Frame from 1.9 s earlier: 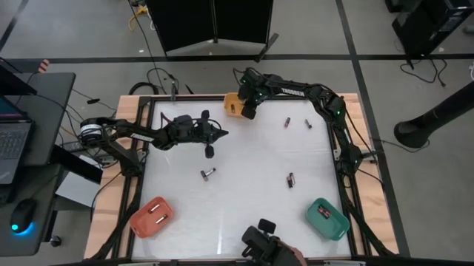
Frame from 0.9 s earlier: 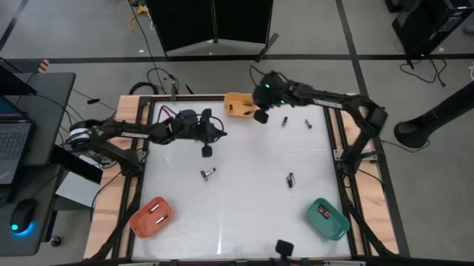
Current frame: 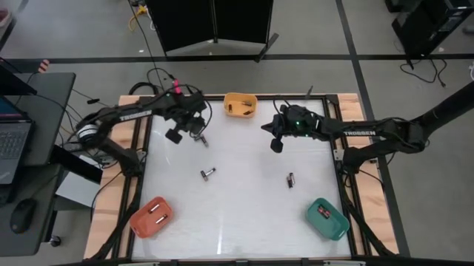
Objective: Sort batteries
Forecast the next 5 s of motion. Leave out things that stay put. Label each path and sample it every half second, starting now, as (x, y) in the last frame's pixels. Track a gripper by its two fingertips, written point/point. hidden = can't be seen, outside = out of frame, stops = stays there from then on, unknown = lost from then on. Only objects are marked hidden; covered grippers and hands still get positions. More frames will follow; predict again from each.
robot's left gripper: (190, 126)/(190, 127) (192, 126)/(192, 127) (194, 127)/(191, 131) (194, 129)/(190, 133) (195, 131)/(193, 134) (196, 130)/(195, 131) (193, 132)/(193, 132) (195, 137)/(195, 138) (191, 130)/(191, 135) stops

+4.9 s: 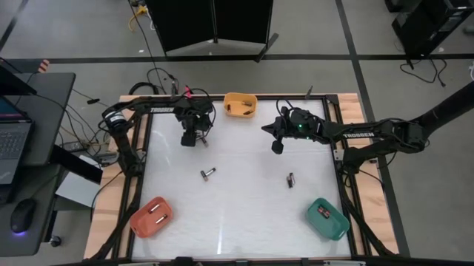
robot's left gripper: (194, 130)/(192, 137) (194, 133)/(193, 135) (193, 129)/(193, 131) (191, 135)/(191, 137) (178, 164)/(179, 166) (160, 201)/(161, 203) (156, 218)/(157, 219) (154, 212)/(156, 213) (151, 211)/(156, 215) (161, 186)/(162, 187) (190, 162)/(190, 162)

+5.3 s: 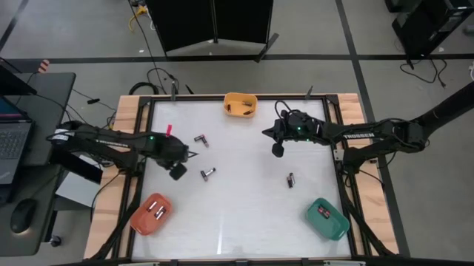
robot's left gripper: (171, 163)/(171, 163) (151, 180)/(151, 180) (155, 191)/(155, 192) (176, 190)/(176, 190) (204, 161)/(204, 161) (235, 143)/(235, 143) (236, 138)/(236, 139) (235, 135)/(235, 135) stops
robot's right gripper: (262, 133)/(263, 133) (262, 136)/(262, 136) (262, 136)/(262, 136) (262, 136)/(262, 136) (268, 138)/(269, 138) (278, 147)/(279, 145) (286, 152)/(292, 147) (282, 128)/(289, 125) (281, 122)/(288, 121) (285, 123)/(292, 122) (285, 120)/(292, 121)

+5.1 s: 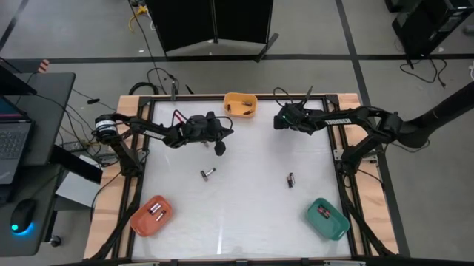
robot's right gripper: (286, 121)/(293, 121) (290, 124)/(294, 124) (287, 124)/(289, 124) (282, 142)/(284, 140) (306, 192)/(308, 191) (321, 220)/(323, 218) (320, 219)/(322, 217) (318, 220)/(322, 216) (306, 189)/(309, 187) (294, 179)/(300, 176) (292, 182)/(297, 179)

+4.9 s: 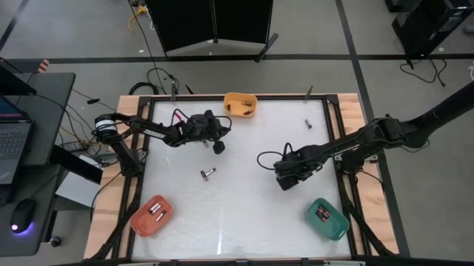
robot's left gripper: (231, 129)/(231, 130) (231, 129)/(231, 130) (231, 129)/(231, 130) (236, 131)/(236, 132) (240, 133)/(240, 135) (250, 138)/(249, 146) (257, 138)/(256, 147) (263, 141)/(262, 148) (263, 142)/(262, 145) (247, 145)/(247, 148) (198, 174)/(199, 176)
robot's right gripper: (294, 181)/(299, 178) (293, 182)/(298, 179) (296, 180)/(299, 179) (291, 162)/(292, 161) (260, 146)/(261, 144) (257, 142)/(258, 140) (256, 145)/(256, 142) (256, 145)/(256, 142) (256, 144)/(257, 141) (257, 138)/(261, 130) (260, 130)/(261, 129)

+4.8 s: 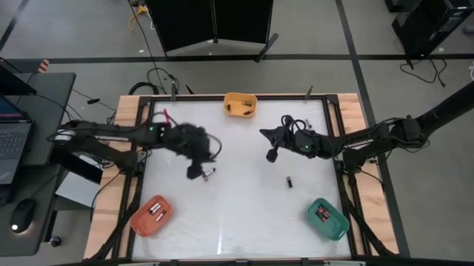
robot's left gripper: (215, 159)/(215, 162) (179, 193)/(180, 195) (165, 209)/(166, 211) (160, 208)/(162, 209) (159, 207)/(161, 209) (160, 207)/(163, 209) (158, 208)/(160, 210) (174, 186)/(174, 187) (193, 163)/(192, 163) (204, 147)/(203, 148) (213, 137)/(209, 142)

